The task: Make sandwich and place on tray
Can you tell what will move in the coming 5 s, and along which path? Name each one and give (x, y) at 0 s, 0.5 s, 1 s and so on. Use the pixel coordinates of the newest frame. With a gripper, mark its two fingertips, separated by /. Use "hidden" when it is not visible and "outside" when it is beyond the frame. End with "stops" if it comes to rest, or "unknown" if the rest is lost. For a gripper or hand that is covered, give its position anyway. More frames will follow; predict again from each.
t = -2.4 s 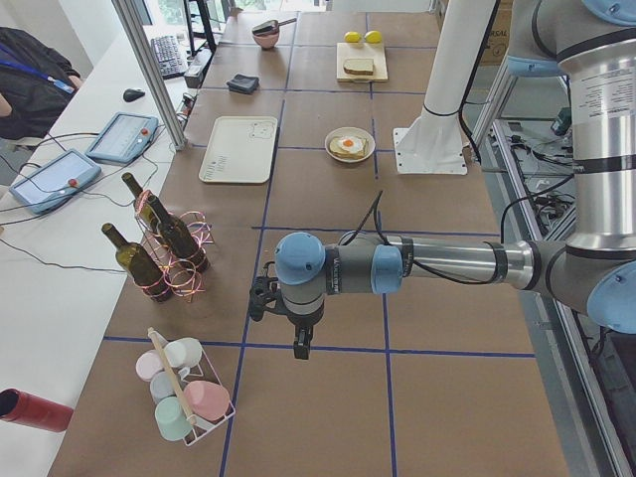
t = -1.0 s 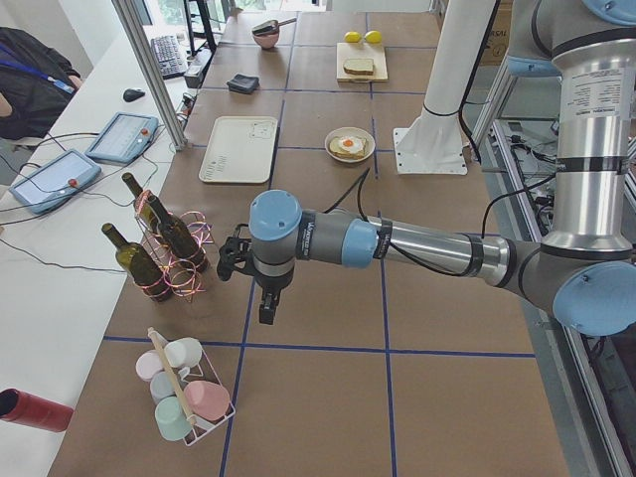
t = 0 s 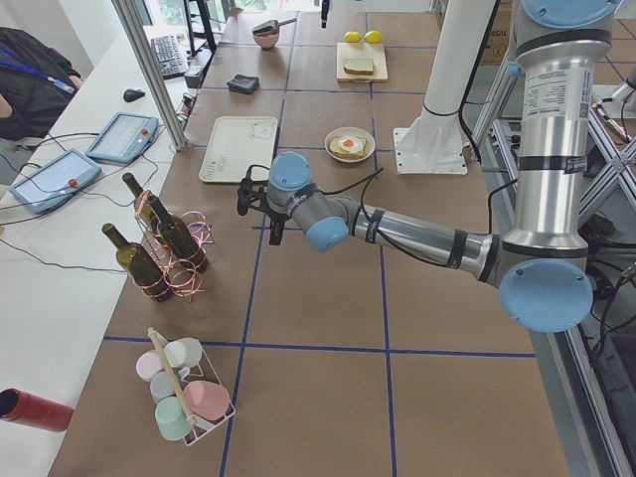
plain bread slice: (358, 66) (358, 66) (358, 66) (358, 66) (358, 66) (358, 66) (358, 66) (357, 68) (352, 73) (346, 86) (346, 108)
robot's left gripper: (275, 236)/(279, 206) (288, 200)/(288, 173) (293, 187)/(291, 162) stops
robot's right gripper: (325, 29)/(326, 22) (342, 44)/(342, 37) (349, 56)/(349, 49) (354, 61)/(354, 54) (359, 63)/(358, 57) (360, 63)/(360, 59) (360, 61)/(360, 60) (359, 61)/(358, 60) (354, 62)/(354, 62) (339, 71)/(339, 71) (333, 94)/(333, 94)

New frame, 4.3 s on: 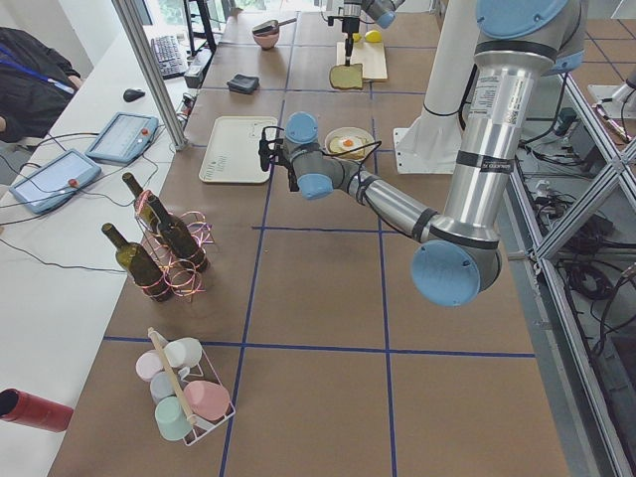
plain bread slice: (346, 77) (346, 98) (346, 120) (347, 133) (349, 136) (349, 136) hidden hidden hidden (348, 138) (347, 138)
robot's left gripper: (292, 187)/(290, 161) (292, 188)/(290, 162) (291, 189)/(289, 163) (291, 190)/(289, 165) (292, 191)/(290, 166) (299, 181)/(296, 156) (321, 167)/(318, 146) (342, 160)/(339, 144) (348, 164)/(346, 152) (351, 166)/(349, 156) (351, 166)/(349, 159)
robot's right gripper: (347, 66)/(347, 66) (331, 82)/(331, 82) (340, 110)/(340, 110) (350, 124)/(350, 124) (347, 124)/(347, 124) (336, 107)/(338, 104) (329, 91)/(331, 83) (327, 80)/(328, 71) stops

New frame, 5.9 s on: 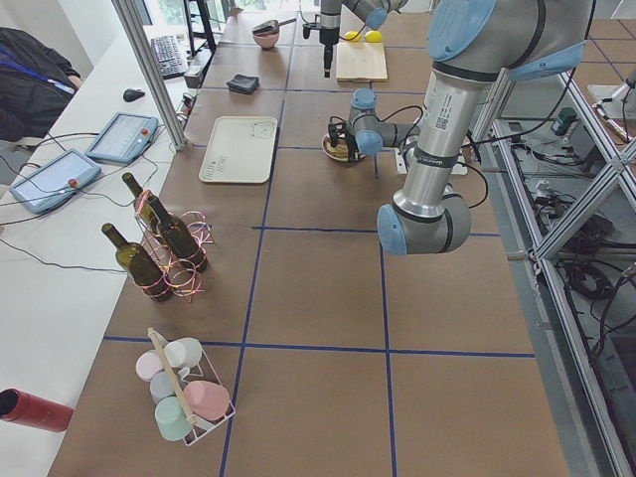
plain bread slice: (345, 138) (343, 125) (331, 116) (299, 117) (269, 118) (254, 125) (238, 133) (229, 137) stops
white round plate: (347, 145) (345, 131) (333, 122) (302, 123) (273, 124) (258, 132) (243, 139) (234, 144) stops
toast with fried egg: (345, 146) (343, 133) (331, 124) (300, 125) (271, 126) (256, 134) (241, 141) (232, 146) stops
robot's left gripper: (350, 162)/(350, 161) (352, 148)/(352, 147) (344, 137)/(344, 135) (318, 137)/(317, 136) (287, 137)/(287, 136) (265, 143)/(264, 142) (254, 151)/(253, 150) (253, 153)/(252, 153) (259, 158)/(250, 147) (273, 156)/(261, 138) (286, 160)/(280, 138)
robot's right gripper: (327, 77)/(328, 69) (326, 76)/(327, 68) (323, 69)/(324, 61) (320, 53)/(318, 42) (318, 43)/(315, 31) (318, 42)/(315, 30) (319, 41)/(315, 30) (319, 42)/(315, 30) (319, 42)/(315, 30) (318, 39)/(315, 28) (317, 28)/(314, 16)

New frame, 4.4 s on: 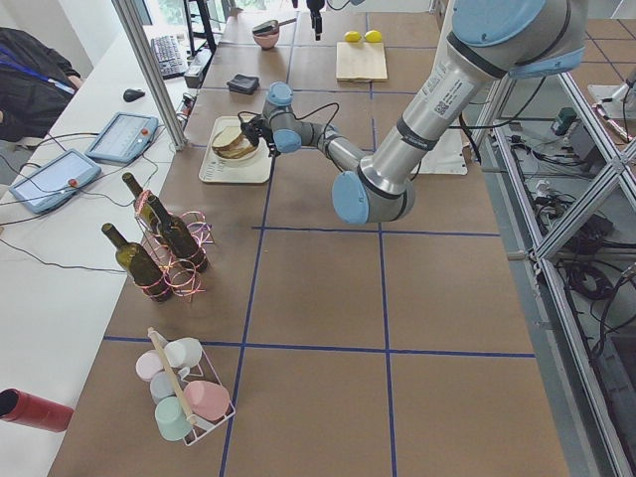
robot's left gripper: (270, 157)/(258, 138) (286, 158)/(278, 137) (274, 184)/(276, 161) (250, 229)/(260, 205) (246, 272)/(259, 245) (265, 324)/(274, 290) (273, 346)/(281, 311) stops
robot's right gripper: (318, 40)/(315, 29) (318, 30)/(314, 19) (315, 13)/(311, 2) (319, 1)/outside (318, 1)/outside (319, 2)/outside (319, 2)/outside outside stops

